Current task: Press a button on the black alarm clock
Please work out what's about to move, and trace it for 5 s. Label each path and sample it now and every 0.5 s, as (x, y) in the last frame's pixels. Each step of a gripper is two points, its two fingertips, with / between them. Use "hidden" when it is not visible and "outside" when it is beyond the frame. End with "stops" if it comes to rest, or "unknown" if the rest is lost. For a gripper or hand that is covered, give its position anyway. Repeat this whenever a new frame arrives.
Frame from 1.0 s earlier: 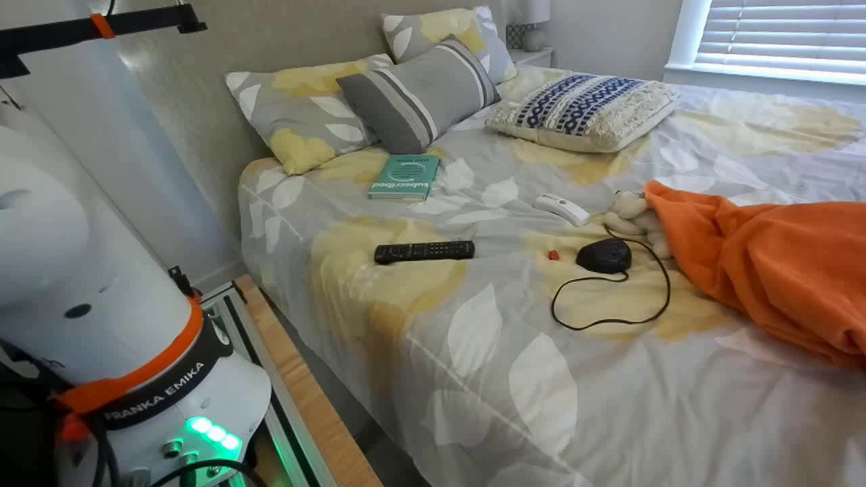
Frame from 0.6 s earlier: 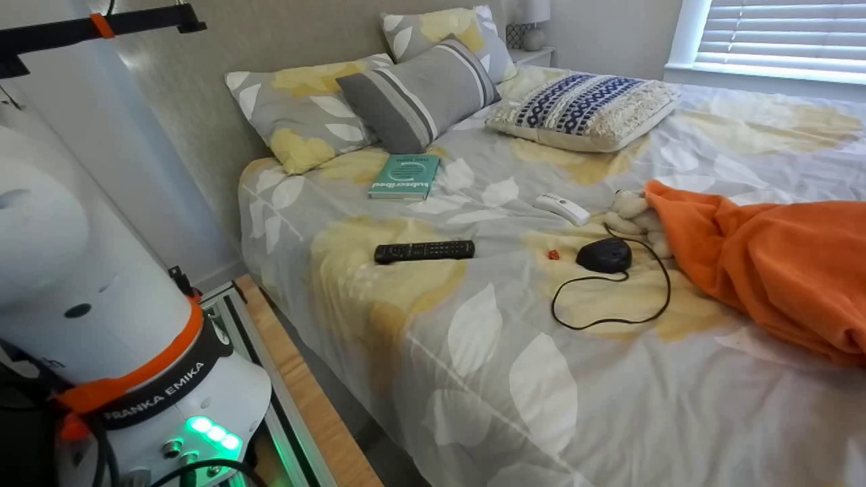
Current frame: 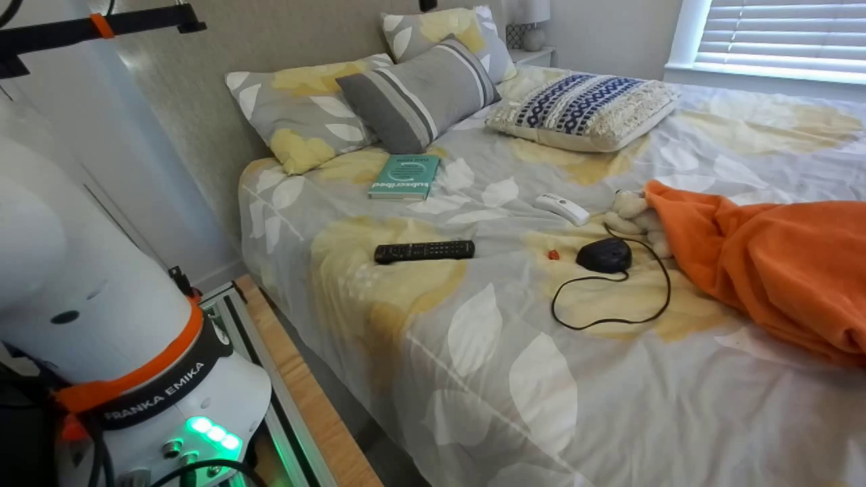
gripper: (430, 10)/outside (513, 89)/(462, 69) (556, 143)/(502, 119) (557, 140)/(503, 116) (575, 154)/(521, 127) (610, 175)/(574, 151) (617, 190)/(611, 184) (602, 220)/(601, 220) (617, 239)/(616, 239) stops

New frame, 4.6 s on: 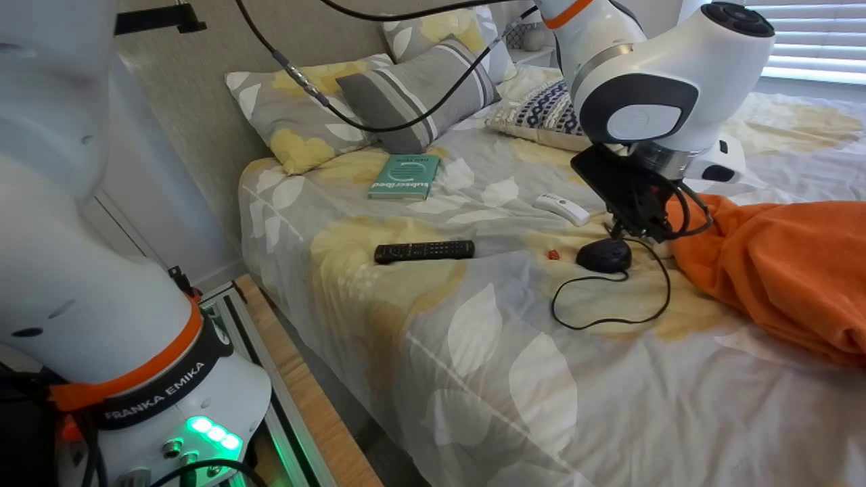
black alarm clock: (604, 256) (604, 256) (604, 256) (604, 256) (604, 256) (603, 257) (600, 259) (593, 258) (585, 255) stops
gripper: (617, 238)/(616, 238) (615, 237)/(615, 236) (618, 246)/(617, 246) (620, 253)/(619, 252) (622, 253)/(622, 252) (621, 253)/(621, 253) (618, 259)/(618, 258) (607, 260)/(606, 259) (594, 257)/(594, 257) (597, 251)/(597, 250) (606, 237)/(604, 235)

